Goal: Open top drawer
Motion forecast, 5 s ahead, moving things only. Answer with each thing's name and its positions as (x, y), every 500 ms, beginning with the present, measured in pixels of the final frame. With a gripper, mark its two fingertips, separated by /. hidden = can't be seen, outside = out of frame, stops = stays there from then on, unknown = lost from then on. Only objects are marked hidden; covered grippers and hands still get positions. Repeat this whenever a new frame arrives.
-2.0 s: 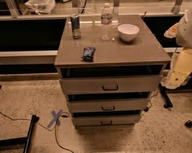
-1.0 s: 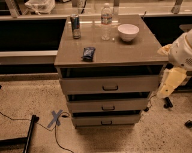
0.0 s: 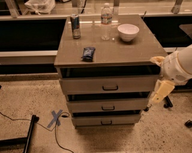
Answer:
yellow-fingered robot gripper: (150, 60)/(153, 102) (141, 68)/(142, 107) (137, 72)/(136, 110) (127, 72)/(126, 108) (117, 71)/(116, 106) (112, 71)/(111, 105) (110, 71)/(109, 104) (108, 75)/(108, 102) (108, 75)/(109, 103) (108, 77)/(110, 105) (108, 79)/(110, 105)

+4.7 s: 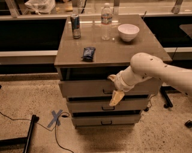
grey top drawer: (110, 83) (111, 85) (111, 88) (112, 91) stops
yellow-fingered robot gripper: (108, 77)/(111, 105) (108, 80)/(109, 104) (107, 86)/(109, 107) (108, 88)/(111, 111) (110, 79)/(115, 116) (110, 78)/(114, 113) (112, 75)/(115, 103) (113, 79)/(114, 90) (112, 82)/(112, 87) (109, 84)/(110, 86) (107, 88)/(108, 90)

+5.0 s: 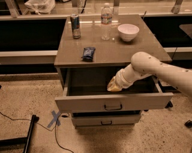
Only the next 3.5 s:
grey top drawer: (112, 92) (112, 93) (113, 95) (113, 97) stops
yellow-fingered robot gripper: (107, 88)/(108, 90) (106, 91)/(106, 94) (104, 95)/(105, 98) (104, 97)/(105, 100) (105, 95)/(106, 98) (107, 93)/(108, 96) (110, 90)/(111, 92) (112, 88)/(113, 90)

